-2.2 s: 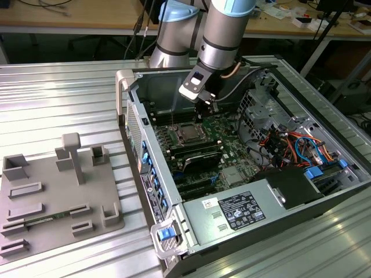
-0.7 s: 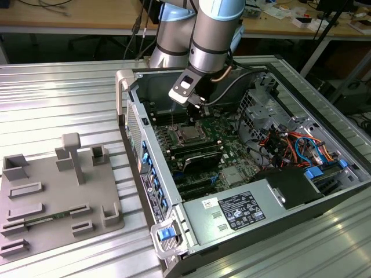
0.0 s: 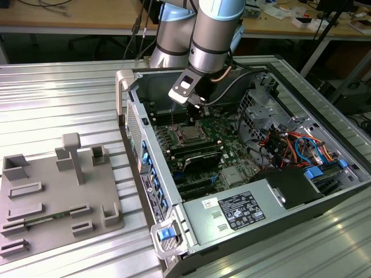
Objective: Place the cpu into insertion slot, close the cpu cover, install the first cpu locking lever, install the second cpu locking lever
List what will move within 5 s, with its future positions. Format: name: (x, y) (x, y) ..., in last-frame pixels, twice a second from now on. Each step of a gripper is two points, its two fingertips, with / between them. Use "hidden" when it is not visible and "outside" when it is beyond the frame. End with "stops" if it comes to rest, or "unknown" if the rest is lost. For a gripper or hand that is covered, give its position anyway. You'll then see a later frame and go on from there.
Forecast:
gripper: (192, 122)/(192, 122) (190, 123)/(190, 123) (188, 125)/(188, 125) (186, 127)/(186, 126) stops

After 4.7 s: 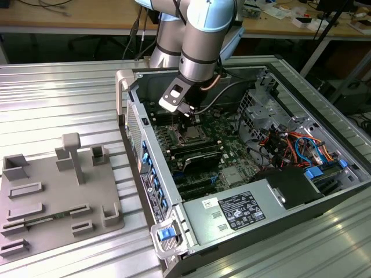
gripper: (184, 129)/(184, 128) (188, 128)/(187, 128) (191, 127)/(191, 127) (192, 127)/(192, 127) (192, 127)/(192, 127) (192, 127)/(192, 127) (192, 127)/(192, 127) (192, 127)/(192, 127) (193, 124)/(193, 124) (194, 121)/(194, 121) (195, 119)/(195, 119)

